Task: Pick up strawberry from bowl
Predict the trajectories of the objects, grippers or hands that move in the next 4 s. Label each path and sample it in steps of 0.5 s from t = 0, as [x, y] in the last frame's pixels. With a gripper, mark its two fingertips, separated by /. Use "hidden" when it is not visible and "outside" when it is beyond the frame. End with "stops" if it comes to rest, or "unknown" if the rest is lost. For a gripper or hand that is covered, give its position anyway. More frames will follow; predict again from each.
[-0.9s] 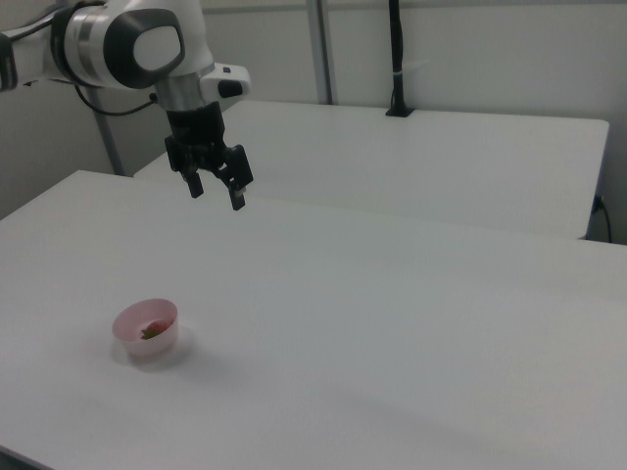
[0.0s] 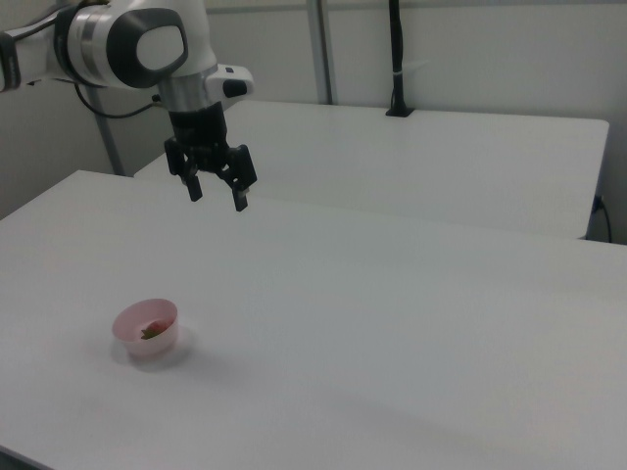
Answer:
red strawberry: [155, 331] [155, 331] [152, 331] [148, 332] [147, 327] [149, 315] [175, 242] [220, 280] [264, 318]
gripper: [241, 209]/[200, 201] [181, 253]/[138, 251] [164, 308]/[126, 313] [167, 329]/[133, 335] [166, 334]/[142, 339] [162, 315]/[142, 319] [195, 240]/[176, 240] [244, 241]/[225, 239] [295, 320]/[276, 319]

